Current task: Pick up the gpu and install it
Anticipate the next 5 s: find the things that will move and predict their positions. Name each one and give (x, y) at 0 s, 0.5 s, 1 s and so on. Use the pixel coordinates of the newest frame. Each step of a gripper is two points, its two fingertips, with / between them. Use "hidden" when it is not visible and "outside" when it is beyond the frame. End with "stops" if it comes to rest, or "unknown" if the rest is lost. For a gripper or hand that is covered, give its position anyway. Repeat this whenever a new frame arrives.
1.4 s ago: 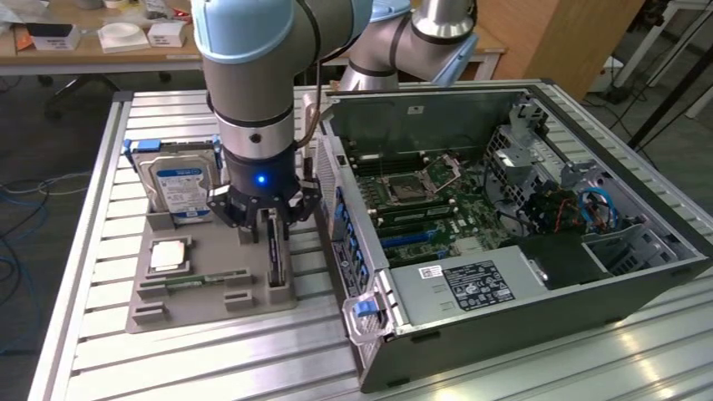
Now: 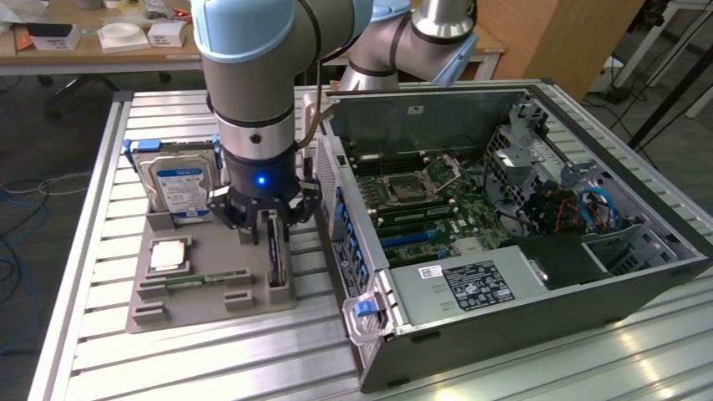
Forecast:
black graphics card: (274, 247) (274, 247) (274, 247) (274, 247) (274, 247) (274, 247) (274, 247) (274, 247) (274, 246) (273, 238) (272, 227)
gripper: (284, 234)/(257, 236) (286, 234)/(259, 236) (286, 233)/(259, 235) (283, 234)/(262, 236) (280, 234)/(265, 236) (279, 235)/(267, 235) (279, 235)/(267, 235) (279, 235)/(267, 235) (279, 234)/(267, 235) (278, 226)/(266, 227) (278, 216)/(265, 217)

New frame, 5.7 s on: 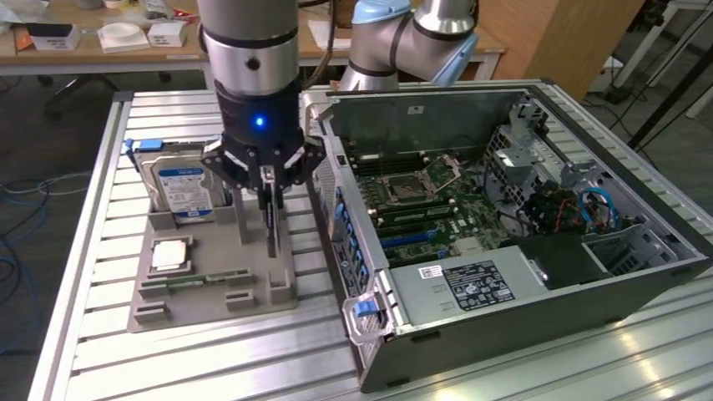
black graphics card: (270, 211) (269, 196) (268, 182) (267, 168) (266, 156) (266, 147) (270, 141) (283, 134) (297, 133) (309, 132) (320, 132)
gripper: (277, 200)/(264, 201) (276, 188)/(263, 189) (276, 175)/(261, 175) (275, 161)/(260, 161) (274, 145)/(259, 146) (273, 131)/(257, 132) (277, 131)/(261, 131) (290, 130)/(274, 130) (304, 129)/(288, 129) (315, 128)/(300, 128) (325, 127)/(310, 127)

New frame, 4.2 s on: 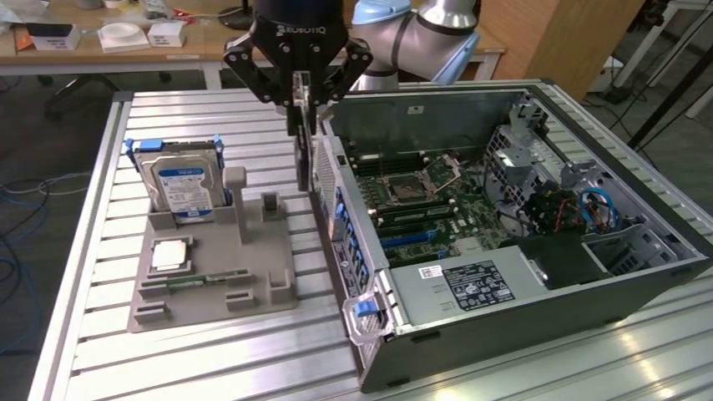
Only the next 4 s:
black graphics card: (303, 133) (314, 132) (325, 132) (335, 132) (346, 131) (358, 130) (369, 130) (380, 130) (390, 130)
gripper: (309, 128)/(293, 128) (319, 128)/(304, 128) (329, 127)/(314, 127) (339, 126)/(324, 126) (349, 125)/(334, 126) (359, 125)/(345, 125) (369, 124)/(355, 124) (379, 123)/(365, 123) (389, 122)/(376, 123)

